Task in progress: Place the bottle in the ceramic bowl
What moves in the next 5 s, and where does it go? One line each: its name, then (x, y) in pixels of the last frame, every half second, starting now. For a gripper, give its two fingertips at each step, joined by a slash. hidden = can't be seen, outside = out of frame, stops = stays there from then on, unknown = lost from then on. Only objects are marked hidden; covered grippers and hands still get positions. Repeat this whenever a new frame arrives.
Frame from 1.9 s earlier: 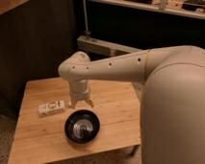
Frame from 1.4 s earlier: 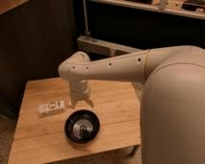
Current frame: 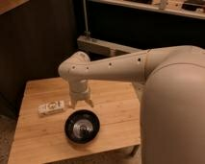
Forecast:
robot's right gripper: (72, 106)/(92, 104) (72, 106)/(92, 104) (72, 106)/(92, 104) (71, 107)/(91, 103) (71, 110)/(86, 98) (71, 111)/(83, 96) (73, 107)/(79, 90) (80, 99)/(79, 80) (82, 95)/(78, 77) (82, 94)/(77, 78) (84, 98)/(79, 82)

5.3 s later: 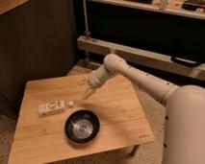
clear plastic bottle with white label: (54, 108) (54, 108) (54, 108) (54, 108) (54, 108) (55, 108) (55, 109) (55, 111) (56, 109) (65, 103) (75, 108)
robot's right gripper: (82, 99)/(77, 84) (80, 101)/(74, 86) (77, 104)/(73, 90) (74, 107)/(69, 93) (70, 109)/(65, 95) (70, 110)/(66, 98) (69, 105)/(68, 103) (70, 105)/(69, 104) (67, 99)/(67, 97) (71, 90)/(71, 89) (84, 93)/(83, 92)

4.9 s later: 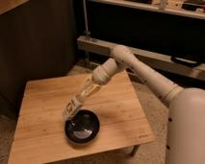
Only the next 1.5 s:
clear plastic bottle with white label: (73, 107) (83, 114) (87, 123) (88, 123)
robot's right gripper: (82, 92)/(81, 91) (90, 96)/(89, 95) (93, 105)/(92, 104) (95, 109)/(89, 102)

